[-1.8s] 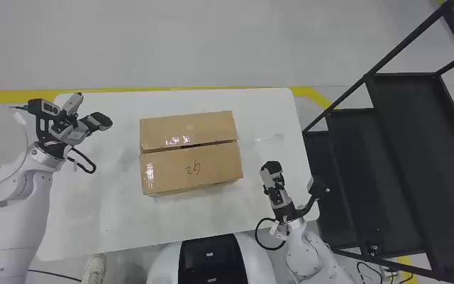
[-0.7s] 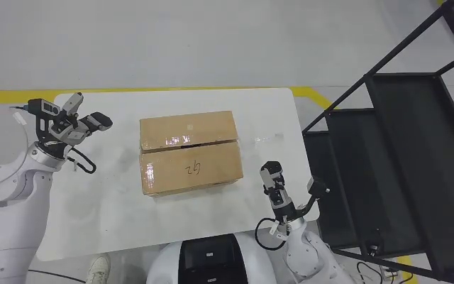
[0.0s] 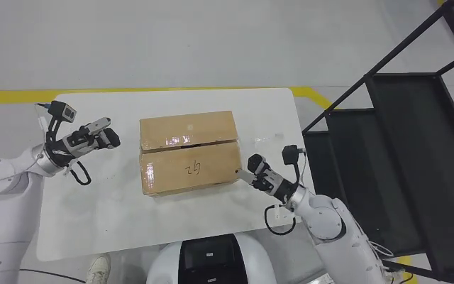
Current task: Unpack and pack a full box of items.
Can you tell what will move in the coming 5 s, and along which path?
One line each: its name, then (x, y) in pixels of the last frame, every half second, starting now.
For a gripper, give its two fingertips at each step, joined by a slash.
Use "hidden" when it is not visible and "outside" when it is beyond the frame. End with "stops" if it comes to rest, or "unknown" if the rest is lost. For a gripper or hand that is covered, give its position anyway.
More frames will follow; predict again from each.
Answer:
brown cardboard box: (190, 153) (190, 153) (190, 153) (190, 153) (187, 157) (183, 161) (180, 168) (179, 175) (180, 175) (183, 173) (184, 175)
robot's left gripper: (121, 134)/(107, 120) (123, 143)/(101, 130) (123, 143)/(101, 130) (123, 143)/(101, 130) (123, 143)/(101, 130) (123, 143)/(101, 130) (123, 143)/(101, 130) (123, 143)/(101, 130) (123, 143)/(101, 130) (123, 143)/(101, 130) (123, 151)/(100, 146)
robot's right gripper: (236, 174)/(250, 159) (232, 184)/(249, 166) (232, 176)/(250, 159) (225, 160)/(242, 148) (229, 181)/(237, 162) (233, 216)/(233, 185) (227, 251)/(221, 203) (208, 267)/(209, 222) (198, 255)/(214, 214) (203, 224)/(227, 193) (211, 260)/(216, 220)

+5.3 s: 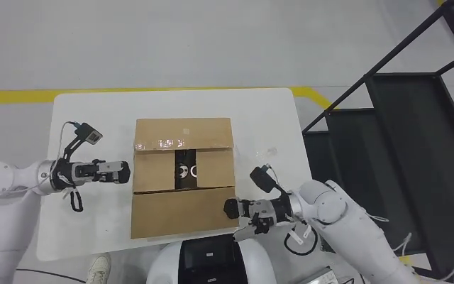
brown cardboard box: (184, 176) (184, 176) (187, 175) (188, 173) (188, 160) (188, 169) (188, 175) stops
robot's left gripper: (133, 172)/(119, 165) (135, 154)/(126, 144) (144, 148)/(130, 137) (149, 123)/(131, 109) (144, 91)/(139, 67) (143, 96)/(155, 77) (139, 93)/(145, 74) (139, 93)/(145, 74) (151, 124)/(144, 113) (157, 161)/(155, 156) (158, 159)/(158, 146)
robot's right gripper: (237, 242)/(225, 208) (250, 232)/(231, 203) (252, 234)/(231, 206) (256, 234)/(234, 205) (262, 228)/(238, 201) stops

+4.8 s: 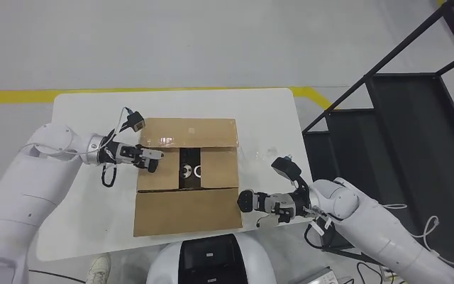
brown cardboard box: (188, 175) (187, 173) (183, 167) (183, 165) (183, 163) (183, 160) (188, 169) (191, 172) (192, 167) stops
robot's left gripper: (161, 164)/(161, 154) (160, 140)/(154, 126) (170, 115)/(167, 99) (170, 95)/(172, 79) (166, 95)/(175, 76) (159, 97)/(168, 76) (153, 106)/(165, 86) (150, 115)/(164, 98) (143, 93)/(138, 72) (142, 93)/(136, 72) (137, 109)/(126, 91)
robot's right gripper: (262, 228)/(238, 201) (262, 228)/(238, 201) (262, 228)/(238, 201) (262, 228)/(238, 201) (262, 228)/(238, 201) (262, 228)/(238, 201) (262, 228)/(238, 201) (262, 228)/(238, 201) (262, 228)/(238, 201) (262, 228)/(238, 201) (226, 195)/(219, 180)

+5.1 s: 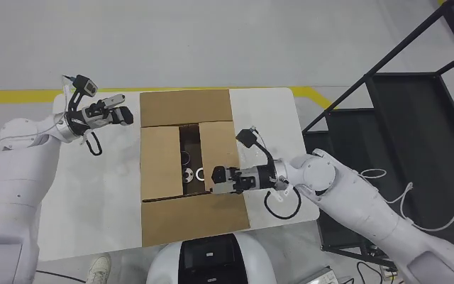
brown cardboard box: (192, 167) (192, 167) (192, 167) (192, 167) (192, 167) (188, 167) (184, 167) (184, 167) (187, 167) (182, 167) (182, 167)
robot's left gripper: (134, 114)/(121, 96) (124, 124)/(95, 109) (124, 124)/(95, 109) (119, 123)/(92, 107) (98, 116)/(58, 101) (100, 120)/(55, 108) (103, 144)/(79, 122) (111, 151)/(106, 120) (125, 157)/(126, 126) (124, 141)/(113, 114) (165, 134)/(172, 124)
robot's right gripper: (213, 191)/(214, 177) (172, 185)/(194, 179) (171, 185)/(193, 179) (162, 188)/(187, 181) (145, 198)/(165, 186) (107, 221)/(129, 192) (98, 212)/(124, 189) (96, 216)/(120, 188) (130, 210)/(153, 185) (156, 203)/(173, 184) (190, 192)/(199, 180)

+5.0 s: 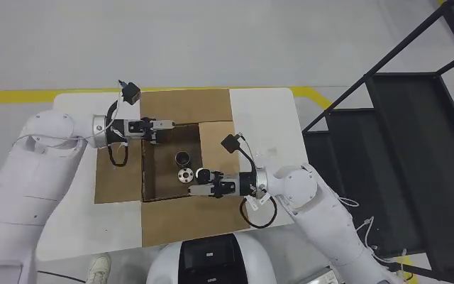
brown cardboard box: (182, 167) (182, 167) (183, 166) (184, 165) (185, 164) (190, 163) (192, 163) (184, 163) (180, 162) stops
robot's left gripper: (165, 134)/(172, 124) (191, 140)/(203, 130) (208, 134)/(222, 127) (225, 134)/(233, 125) (233, 131)/(238, 118) (218, 115)/(219, 104) (163, 111)/(159, 101) (117, 111)/(98, 98) (112, 112)/(89, 98) (105, 113)/(79, 95) (110, 121)/(87, 101)
robot's right gripper: (190, 192)/(199, 180) (202, 198)/(208, 184) (207, 201)/(211, 185) (204, 217)/(208, 192) (210, 194)/(223, 184) (237, 171)/(247, 172) (241, 152)/(257, 163) (223, 153)/(242, 163) (216, 154)/(237, 163) (192, 160)/(222, 155) (166, 159)/(205, 147)

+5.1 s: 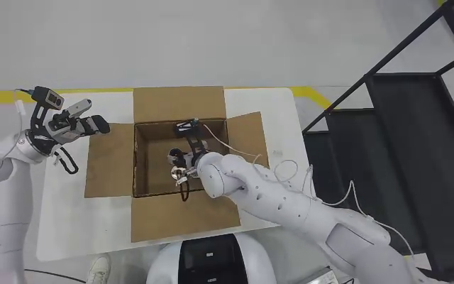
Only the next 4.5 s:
dark metal cylindrical sleeve: (176, 155) (176, 155) hidden hidden hidden hidden (168, 155) (176, 152) (202, 147) (241, 137)
robot's right gripper: (165, 159)/(204, 147) (165, 161)/(203, 149) (159, 161)/(197, 145) (157, 161)/(194, 147) (161, 156)/(181, 149) (159, 152)/(173, 147) (160, 149)/(175, 145) (168, 146)/(184, 141) (198, 141)/(214, 136) (241, 130)/(258, 129)

